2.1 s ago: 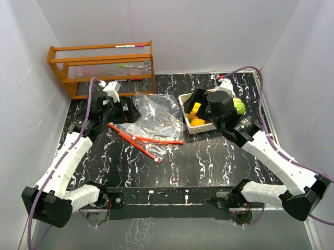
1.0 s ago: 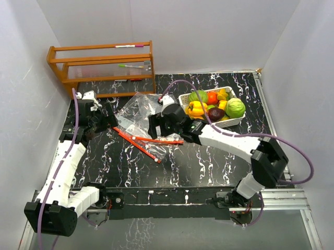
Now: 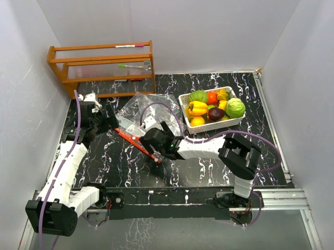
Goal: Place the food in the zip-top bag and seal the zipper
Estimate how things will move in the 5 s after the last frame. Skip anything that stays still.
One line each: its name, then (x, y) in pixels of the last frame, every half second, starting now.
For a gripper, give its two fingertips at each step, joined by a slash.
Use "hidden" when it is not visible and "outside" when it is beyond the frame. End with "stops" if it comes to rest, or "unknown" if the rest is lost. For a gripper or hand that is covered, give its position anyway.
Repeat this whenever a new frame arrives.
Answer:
clear zip-top bag with orange zipper: (156, 118) (156, 118) (156, 117) (157, 116) (158, 114) (160, 110) (162, 106) (160, 106) (159, 107) stops
robot's left gripper: (99, 127)/(117, 121) (100, 127)/(118, 121) (100, 127)/(118, 121) (100, 127)/(118, 121) (100, 126)/(118, 120) (100, 126)/(119, 121) (121, 124)/(134, 119) (138, 118)/(149, 114) (145, 119)/(155, 115) (153, 117)/(154, 117) (143, 112)/(144, 112)
robot's right gripper: (150, 144)/(164, 134) (152, 140)/(164, 129) (154, 141)/(165, 130) (153, 141)/(164, 131) (158, 138)/(164, 131) (160, 124)/(161, 124) (166, 106)/(167, 105) (159, 109)/(160, 109) (158, 110)/(159, 110) (159, 109)/(160, 109) (169, 111)/(170, 111)

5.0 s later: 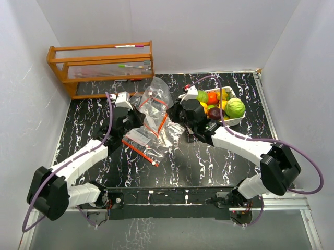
clear zip-top bag with orange zipper: (157, 108) (154, 105) (152, 101) (141, 102) (141, 109) (146, 112) stops
robot's left gripper: (144, 114)/(145, 114) (138, 111)/(139, 111) (134, 109)/(135, 109) (131, 105)/(132, 105) (132, 107)/(133, 108) (143, 114)/(144, 114) stops
robot's right gripper: (168, 110)/(169, 110) (181, 108)/(182, 108) (174, 107)/(181, 107) (174, 104)/(190, 102) (201, 103)/(221, 107) (209, 113)/(228, 116) (213, 109)/(232, 112) (226, 97)/(245, 101) (227, 103)/(245, 107) (232, 105)/(240, 106) (233, 99)/(238, 100)

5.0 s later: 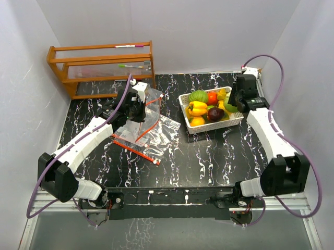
clear zip-top bag with orange zipper: (147, 113) (147, 113) (148, 116) (149, 117) (150, 119) (152, 117) (151, 117) (152, 117) (153, 117) (153, 117) (155, 121)
pale green cabbage: (234, 103) (188, 111) (160, 122) (164, 116) (171, 111) (174, 113) (170, 121) (168, 120) (165, 120) (163, 120) (159, 125)
robot's left gripper: (145, 115)/(145, 115) (146, 115)/(147, 116) (150, 117)/(150, 117) (152, 115)/(153, 116) (156, 116)/(156, 116) (156, 118)/(156, 118) (158, 116)/(158, 116) (158, 117)/(159, 117) (157, 116)/(158, 116) (161, 116)/(162, 116) (160, 121)/(161, 120)
robot's right gripper: (233, 99)/(238, 100) (190, 108)/(194, 107) (162, 120)/(165, 118) (166, 114)/(171, 112) (171, 109)/(178, 108) (177, 109)/(184, 108) (170, 118)/(175, 116) (167, 113)/(171, 112) (171, 115)/(177, 115) (161, 119)/(168, 118) (156, 132)/(170, 126)

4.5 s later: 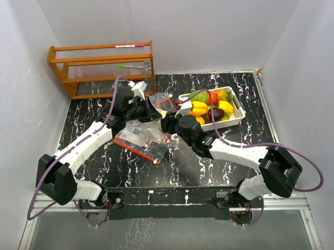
clear zip-top bag with orange zipper: (153, 117) (155, 121) (156, 125) (156, 126) (155, 125) (153, 123) stops
pale green cabbage: (163, 120) (159, 125) (155, 131) (155, 131) (154, 131) (153, 132) (149, 133) (144, 135) stops
robot's left gripper: (162, 116)/(162, 116) (160, 120)/(161, 120) (159, 120)/(160, 120) (159, 120)/(159, 120) (157, 119)/(158, 119) (142, 115)/(143, 115) (136, 107)/(137, 108) (148, 121)/(149, 121) (149, 119)/(150, 119) stops
robot's right gripper: (160, 120)/(167, 119) (156, 131)/(170, 126) (166, 126)/(182, 122) (166, 137)/(180, 136) (169, 137)/(170, 137) (167, 114)/(168, 114) (172, 120)/(173, 120) (171, 123)/(184, 121) (194, 97)/(213, 99) (190, 103)/(208, 103) (190, 105)/(207, 105)

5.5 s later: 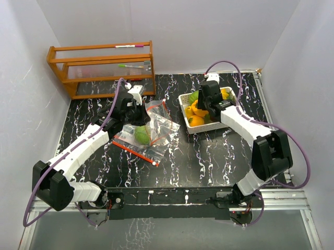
yellow bell pepper: (200, 109) (199, 105) (187, 111) (169, 120) (165, 121) (162, 128) stops
robot's right gripper: (201, 103)/(206, 103) (202, 101)/(206, 101) (197, 99)/(201, 99) (175, 116)/(178, 115) (168, 119)/(171, 118) (159, 123)/(167, 121) (169, 107)/(188, 105) (184, 90)/(203, 90) (190, 95)/(207, 95) (191, 98)/(208, 97) (199, 99)/(203, 99)

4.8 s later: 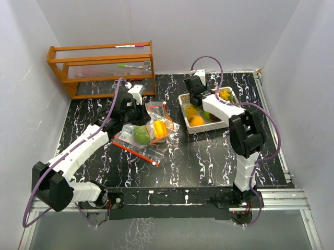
yellow bell pepper: (160, 129) (160, 129) (160, 129) (160, 130) (159, 131) (158, 126) (160, 130) (161, 135) stops
green ribbed cabbage: hidden (204, 92) (185, 105) (166, 117) (162, 122) (157, 114) (154, 117) (154, 120) stops
robot's right gripper: (197, 98)/(203, 98) (202, 90)/(209, 90) (186, 103)/(191, 101) (167, 118)/(170, 114) (161, 120)/(167, 118) (159, 114)/(165, 113) (148, 112)/(160, 110) (165, 105)/(182, 103) (207, 103)/(224, 107) (214, 105)/(231, 108) (212, 98)/(228, 100)

